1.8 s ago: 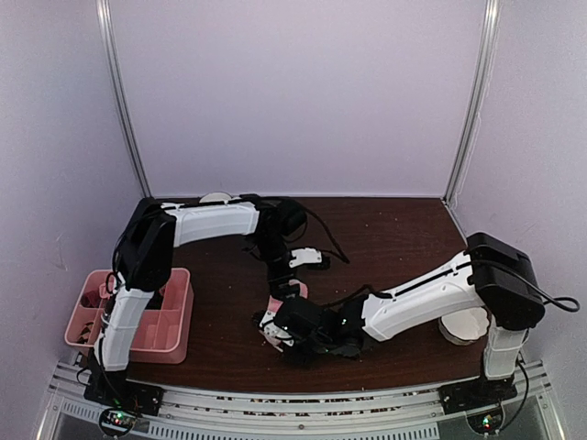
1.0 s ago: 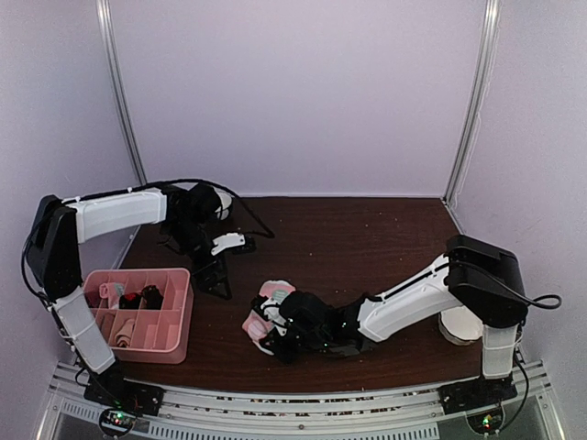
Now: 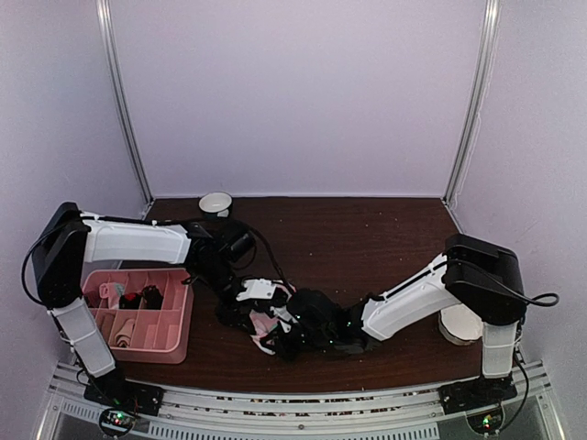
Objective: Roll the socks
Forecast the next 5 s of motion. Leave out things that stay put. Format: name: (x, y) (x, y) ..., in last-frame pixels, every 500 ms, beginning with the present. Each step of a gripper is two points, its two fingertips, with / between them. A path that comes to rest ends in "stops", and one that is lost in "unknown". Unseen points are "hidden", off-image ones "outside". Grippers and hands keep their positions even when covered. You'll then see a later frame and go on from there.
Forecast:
pink and mint sock: (271, 315) (272, 315) (273, 316) (279, 318) (291, 320) (302, 323) (303, 324) (304, 325) (304, 325) stops
robot's left gripper: (262, 313)/(254, 334) (268, 311)/(259, 334) (249, 305)/(241, 330) (257, 307)/(248, 330) (270, 308)/(261, 332) (283, 319)/(273, 341) (292, 326)/(282, 348) (296, 325)/(286, 346) (296, 337)/(291, 348) (303, 345)/(302, 346) (300, 346)/(299, 347)
robot's right gripper: (269, 348)/(272, 346) (270, 347)/(273, 345) (275, 348)/(278, 346) (279, 349)/(282, 347) (292, 354)/(295, 352) (306, 359)/(308, 358) (305, 360)/(308, 358) (304, 359)/(306, 358) (305, 359)/(308, 358) (322, 354)/(328, 352) (361, 331)/(365, 330)

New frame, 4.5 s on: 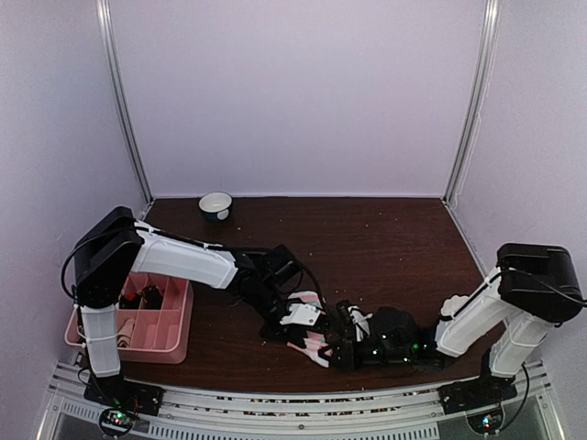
pink and mint sock: (307, 328) (307, 328) (307, 328) (307, 326) (307, 320) (305, 320) (302, 320) (300, 320) (297, 320) (293, 317) (282, 317)
robot's left gripper: (303, 345)/(302, 346) (300, 346)/(299, 347) (299, 347)/(298, 348) (291, 341)/(290, 342) (292, 332)/(292, 333) (294, 333)/(294, 334) (293, 337)/(292, 337) (291, 340)/(291, 340) (290, 341)/(290, 341) (283, 335)/(281, 340) (257, 296)/(255, 317)
robot's right gripper: (322, 354)/(328, 352) (361, 331)/(365, 330) (303, 316)/(303, 316) (326, 304)/(326, 304) (332, 303)/(332, 303) (337, 323)/(355, 313) (327, 348)/(346, 312) (317, 369)/(314, 333) (305, 349)/(302, 337) (297, 345)/(296, 338) (289, 346)/(288, 339)

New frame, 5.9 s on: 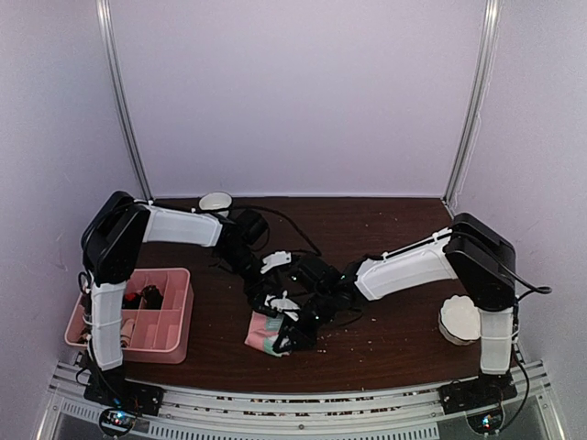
pink and mint sock: (271, 330) (268, 329) (267, 327) (270, 327) (273, 327) (273, 325) (275, 321) (275, 318) (272, 318) stops
robot's left gripper: (280, 287)/(281, 311) (238, 239)/(249, 266) (241, 284)/(238, 307) (256, 326)/(251, 341) (262, 328)/(258, 341) (266, 330)/(265, 336) (279, 323)/(278, 326) (278, 323)/(278, 325) (272, 324)/(272, 325) (272, 327)/(272, 328) (270, 329)/(270, 330)
robot's right gripper: (278, 352)/(279, 348) (277, 349)/(279, 346) (275, 346)/(278, 345) (278, 344)/(280, 344) (279, 343)/(281, 342) (278, 340)/(281, 339) (280, 324)/(298, 321) (334, 324)/(358, 314) (318, 343)/(332, 302) (296, 337)/(290, 304) (284, 328)/(282, 324)

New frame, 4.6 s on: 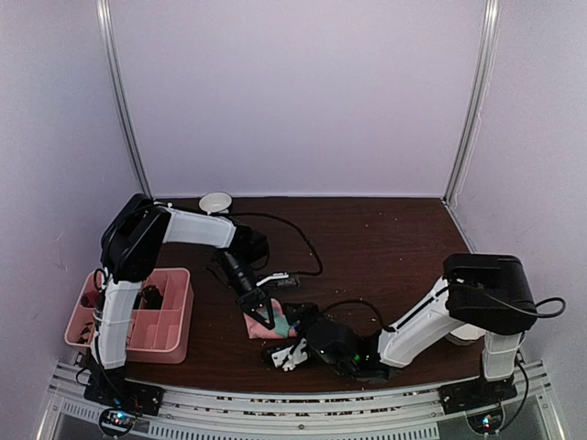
pink and mint sock: (270, 321) (272, 323) (275, 325) (276, 328) (276, 331) (276, 334) (276, 335) (274, 335) (272, 333) (269, 339) (267, 343)
robot's left gripper: (272, 328)/(272, 329) (269, 329)/(268, 330) (254, 296)/(248, 315) (261, 309)/(256, 331) (276, 311)/(270, 330) (259, 288)/(256, 314) (274, 293)/(271, 322) (282, 293)/(278, 322) (280, 295)/(276, 324) (246, 238)/(256, 266) (252, 293)/(238, 328)
robot's right gripper: (293, 335)/(285, 306) (282, 327)/(281, 326) (290, 335)/(289, 332) (294, 335)/(293, 333) (292, 341)/(290, 339) (295, 346)/(293, 344) (296, 345)/(294, 342) (284, 348)/(283, 344) (284, 350)/(284, 346) (279, 363)/(280, 360) (281, 360)/(282, 357)

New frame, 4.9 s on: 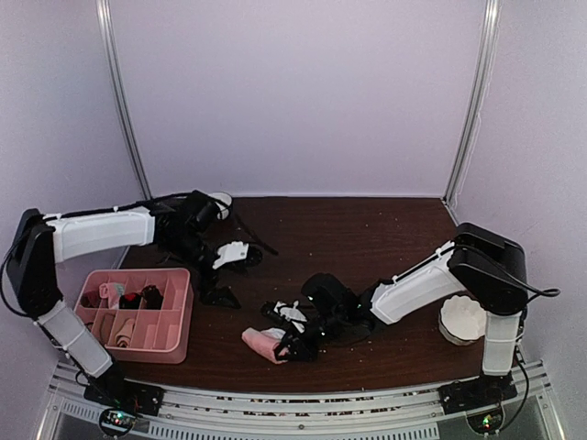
pink and mint sock: (266, 344) (269, 343) (283, 340) (274, 302) (260, 283) (251, 279) (241, 275) (233, 274) (233, 261) (226, 252) (218, 243)
robot's left gripper: (245, 273)/(239, 306) (264, 319)/(248, 350) (272, 332)/(268, 340) (271, 297)/(270, 298) (244, 255)/(244, 257) (233, 251)/(233, 252) (231, 260)/(231, 261) (227, 260)/(227, 261) (200, 190)/(189, 242) (212, 214)/(200, 271) (211, 215)/(203, 265)
robot's right gripper: (280, 360)/(281, 358) (281, 359)/(282, 357) (287, 352)/(288, 350) (294, 328)/(301, 321) (326, 258)/(357, 243) (270, 249)/(301, 223) (236, 275)/(267, 247) (243, 268)/(247, 264) (243, 253)/(246, 250) (234, 235)/(238, 234) (227, 234)/(230, 235)

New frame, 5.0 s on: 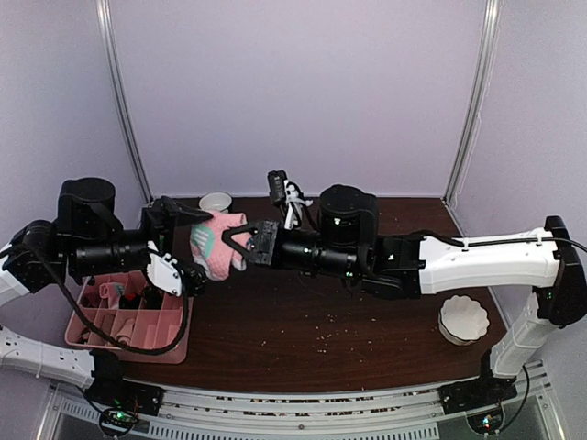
pink and mint sock: (218, 243) (212, 219) (206, 207) (195, 200) (197, 258) (199, 257) (207, 242) (214, 227) (211, 219) (204, 215) (203, 206)
robot's left gripper: (211, 215)/(203, 265) (220, 211)/(216, 241) (216, 212)/(216, 219) (188, 176)/(188, 185) (200, 255)/(198, 262) (201, 254)/(198, 261) (205, 235)/(187, 285) (195, 224)/(184, 265) (201, 199)/(179, 216) (204, 204)/(178, 213) (203, 204)/(179, 206)
robot's right gripper: (227, 234)/(230, 235) (217, 216)/(218, 220) (213, 214)/(213, 219) (234, 210)/(256, 222) (214, 285)/(247, 232) (195, 276)/(215, 247) (210, 260)/(213, 256) (233, 236)/(237, 232) (220, 224)/(223, 221) (215, 219)/(218, 217) (216, 214)/(218, 211)

